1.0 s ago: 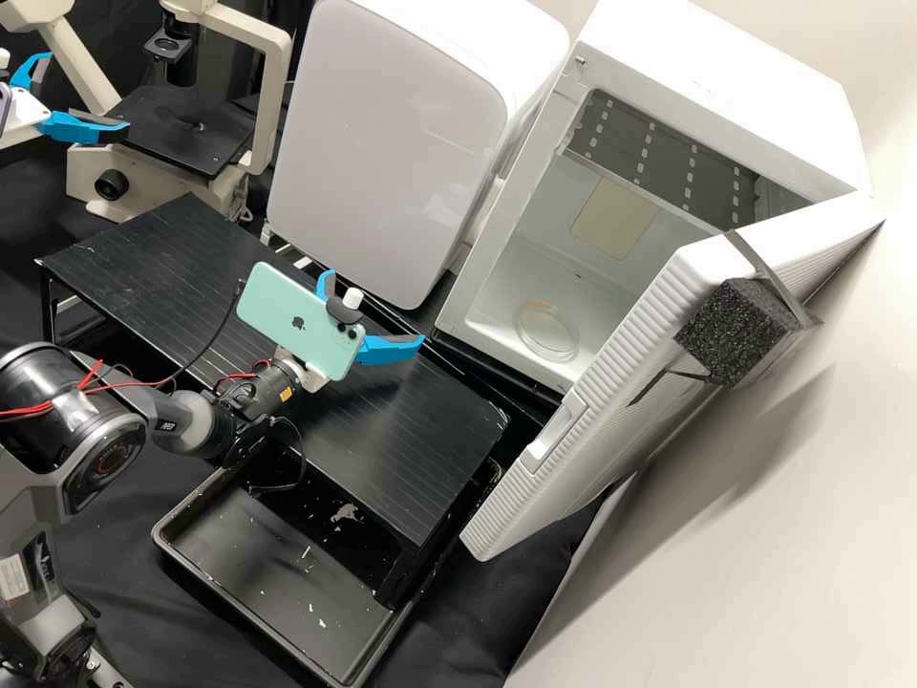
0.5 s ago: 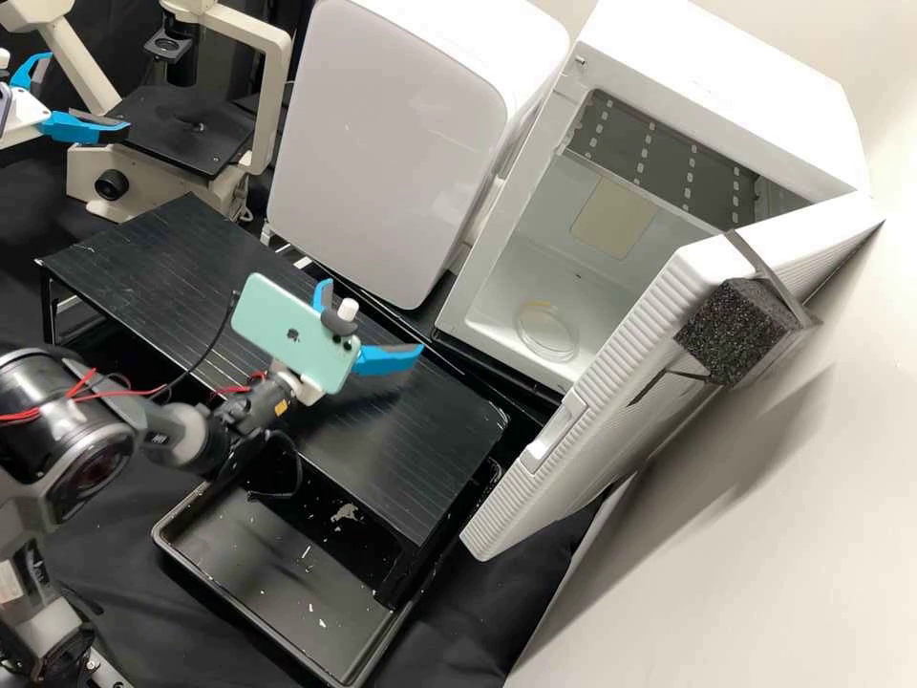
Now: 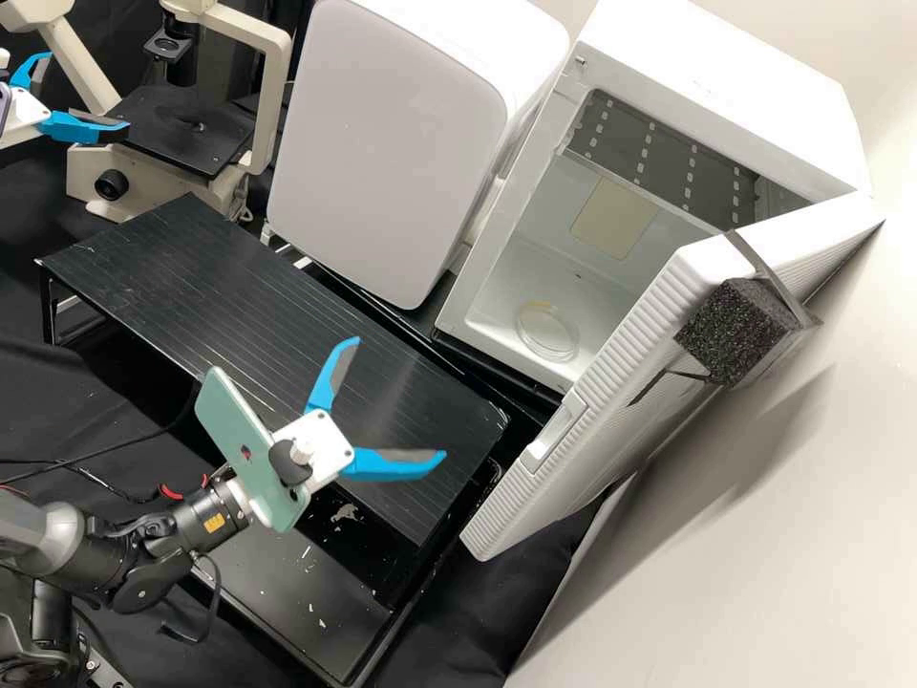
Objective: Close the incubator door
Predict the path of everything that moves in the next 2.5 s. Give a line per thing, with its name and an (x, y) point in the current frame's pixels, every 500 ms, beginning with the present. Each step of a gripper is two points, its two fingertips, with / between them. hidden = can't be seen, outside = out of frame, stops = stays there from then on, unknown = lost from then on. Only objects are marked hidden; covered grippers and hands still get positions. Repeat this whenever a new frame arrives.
white ribbed incubator door: (665, 374) (665, 374) (665, 374) (665, 374) (651, 329) (636, 285)
right gripper: (358, 338)/(446, 453) (453, 436)/(506, 583) (470, 424)/(529, 559) (470, 420)/(527, 558) (399, 341)/(481, 462) (328, 262)/(434, 366)

